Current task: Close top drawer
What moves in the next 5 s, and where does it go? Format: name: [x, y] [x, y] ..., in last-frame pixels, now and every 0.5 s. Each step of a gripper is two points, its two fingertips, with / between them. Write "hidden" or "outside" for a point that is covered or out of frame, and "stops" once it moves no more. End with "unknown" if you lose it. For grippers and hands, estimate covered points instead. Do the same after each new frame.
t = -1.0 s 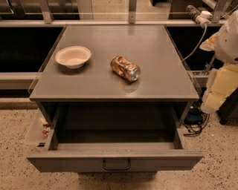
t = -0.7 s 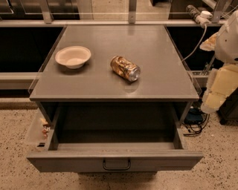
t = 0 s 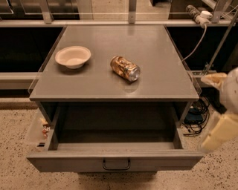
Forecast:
gray drawer with black handle: [116, 138] [116, 138] [116, 138] [116, 138] [116, 138] [116, 135] [117, 129] [117, 120] [117, 116] [117, 113] [117, 110]
robot gripper with yellow fingers: [202, 79]/[201, 150] [200, 110]/[191, 173] [196, 127]/[190, 162] [189, 142]/[189, 153] [183, 157]/[182, 160] [178, 158]/[177, 161] [173, 151]/[172, 154] [170, 143]/[169, 146] [163, 132]/[162, 135] [163, 128]/[162, 130] [161, 123]/[160, 125]

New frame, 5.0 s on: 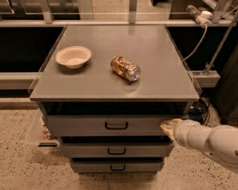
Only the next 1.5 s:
robot gripper with yellow fingers: [161, 123]/[160, 125] [161, 123]/[160, 125] [176, 139]/[176, 142] [184, 155]/[183, 159]

